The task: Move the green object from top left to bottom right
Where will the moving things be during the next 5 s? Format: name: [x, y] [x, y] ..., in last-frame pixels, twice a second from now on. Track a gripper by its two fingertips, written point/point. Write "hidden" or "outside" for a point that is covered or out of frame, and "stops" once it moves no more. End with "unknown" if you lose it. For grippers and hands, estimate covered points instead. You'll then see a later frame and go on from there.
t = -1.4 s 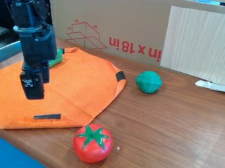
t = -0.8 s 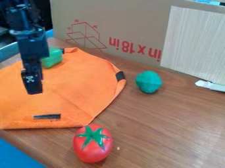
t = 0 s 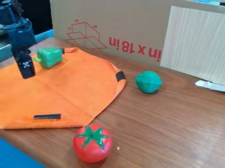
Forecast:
green bell pepper: [49, 58] [49, 58] [49, 58] [54, 57] [62, 57] [77, 57] [93, 57] [117, 74] [131, 92] [139, 103] [142, 108]
black robot gripper: [29, 77]/[25, 65] [32, 72]/[23, 63] [34, 71]/[24, 62] [44, 72]/[36, 65] [50, 69]/[47, 66] [64, 70]/[61, 67] [77, 70]/[75, 67] [98, 87]/[97, 84] [109, 104]/[109, 100] [115, 115]/[116, 110] [117, 120]/[118, 112]

